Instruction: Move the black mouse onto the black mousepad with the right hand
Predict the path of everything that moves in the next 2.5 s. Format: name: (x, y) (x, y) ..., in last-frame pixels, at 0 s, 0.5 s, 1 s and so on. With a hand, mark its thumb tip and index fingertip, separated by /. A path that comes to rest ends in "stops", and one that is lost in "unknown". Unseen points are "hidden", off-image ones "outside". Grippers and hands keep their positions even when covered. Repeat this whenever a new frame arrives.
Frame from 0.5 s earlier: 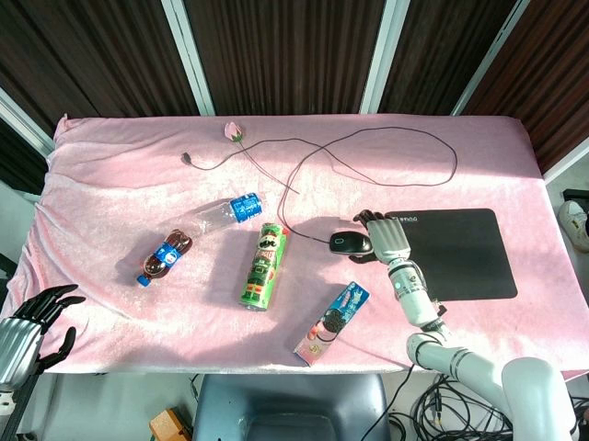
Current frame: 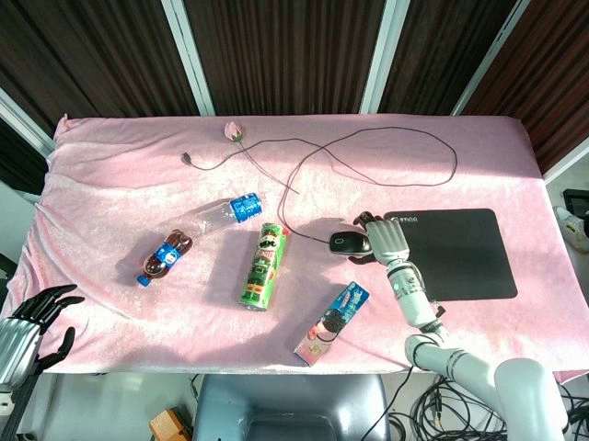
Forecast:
black wired mouse: (352, 243) (360, 235) (420, 232) (448, 256) stops
right robot hand: (349, 258)/(354, 222) (356, 248)/(367, 221) (414, 246)/(433, 220) (445, 270)/(460, 244) (440, 277)/(456, 225) (465, 311)/(499, 255)

